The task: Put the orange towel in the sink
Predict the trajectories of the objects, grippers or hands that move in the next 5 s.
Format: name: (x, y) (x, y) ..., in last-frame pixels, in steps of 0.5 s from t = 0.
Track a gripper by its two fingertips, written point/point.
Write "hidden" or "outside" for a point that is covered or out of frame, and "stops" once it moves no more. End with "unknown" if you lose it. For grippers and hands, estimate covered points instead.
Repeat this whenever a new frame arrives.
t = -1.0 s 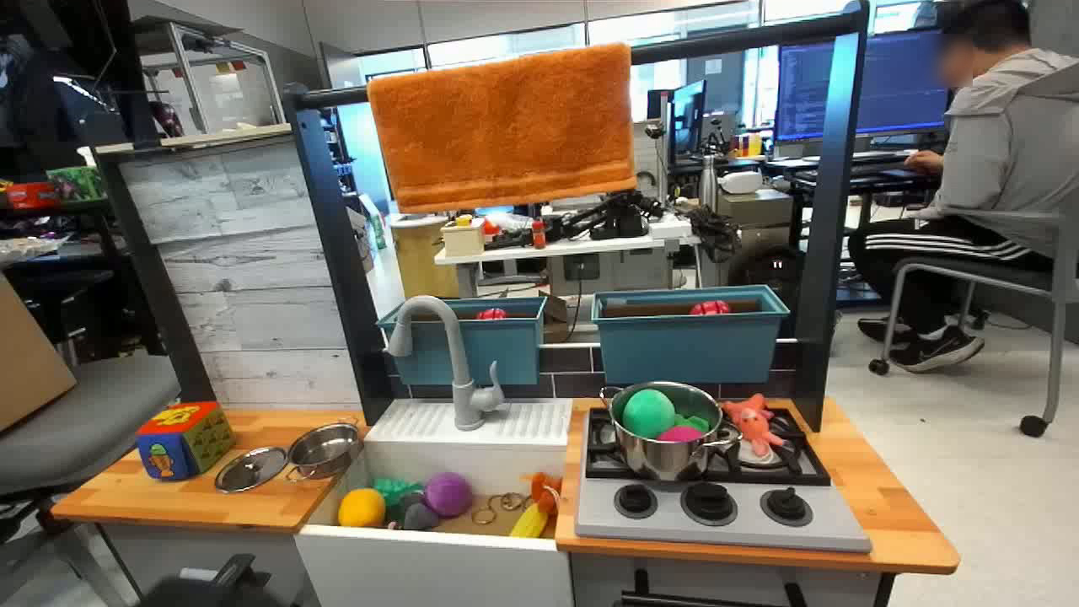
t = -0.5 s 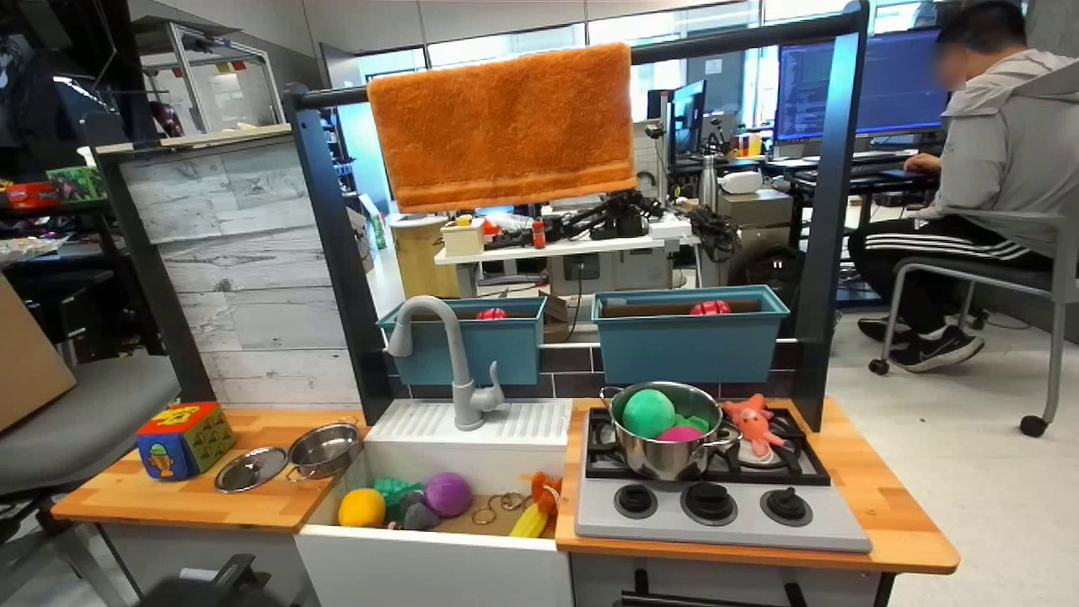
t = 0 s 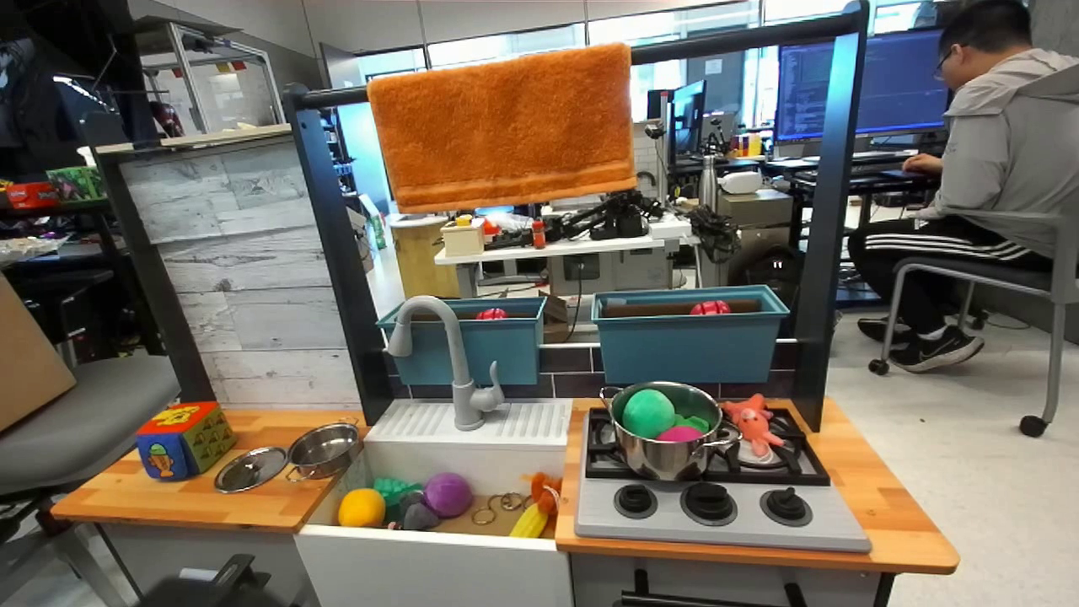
orange towel: (504, 128) (504, 128) (508, 130) (512, 131) (513, 132) (517, 132) (516, 148) (474, 223) (359, 377) (408, 360) (418, 405)
gripper: (122, 29)/(28, 38) (264, 47)/(204, 48) (397, 90)/(357, 97) (424, 97)/(390, 115) (415, 94)/(391, 111) (398, 108)/(394, 111) (402, 135)/(401, 136) (368, 183)/(366, 185) (338, 227)/(337, 228) (377, 258)/(376, 259) (385, 312)/(383, 313)

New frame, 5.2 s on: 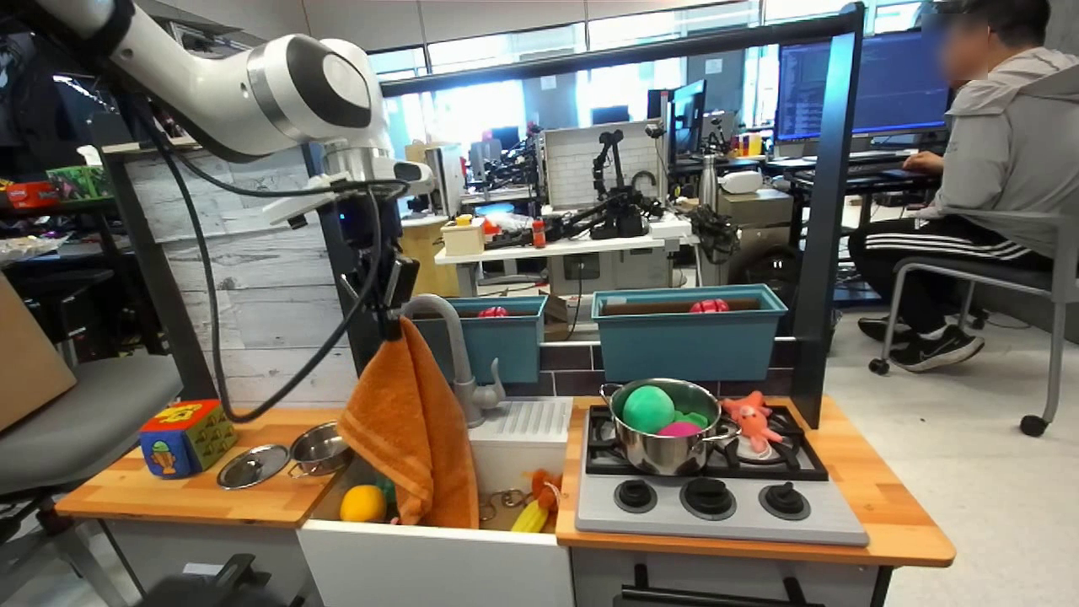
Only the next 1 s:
orange towel: (415, 432) (420, 442) (425, 452)
gripper: (395, 339)/(394, 339) (430, 379)/(424, 378) (435, 376)/(407, 371)

